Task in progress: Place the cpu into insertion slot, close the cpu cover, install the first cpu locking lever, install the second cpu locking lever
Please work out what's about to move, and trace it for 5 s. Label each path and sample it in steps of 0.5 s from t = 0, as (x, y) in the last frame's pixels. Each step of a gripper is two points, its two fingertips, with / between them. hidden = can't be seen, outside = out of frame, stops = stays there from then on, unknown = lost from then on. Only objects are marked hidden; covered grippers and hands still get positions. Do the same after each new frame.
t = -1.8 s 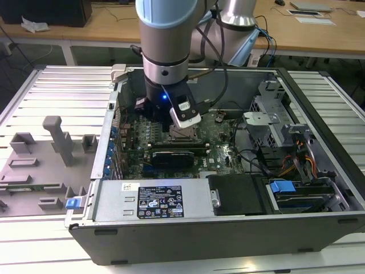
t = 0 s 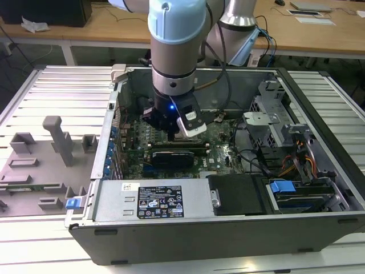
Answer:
gripper: (172, 138)/(171, 138) (169, 140)/(168, 140) (168, 140)/(168, 140) (167, 139)/(166, 139) (166, 141)/(166, 141) (166, 141)/(166, 141) (166, 140)/(165, 140) (165, 140)/(165, 140) (165, 132)/(165, 132) (168, 130)/(168, 130) (178, 131)/(178, 131)

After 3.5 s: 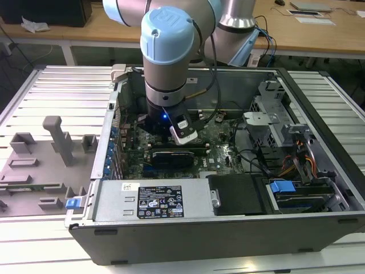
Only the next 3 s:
gripper: (165, 140)/(165, 140) (165, 132)/(165, 132) (168, 130)/(168, 130) (178, 131)/(178, 131) (183, 132)/(183, 132) (183, 127)/(183, 127) (183, 124)/(183, 124)

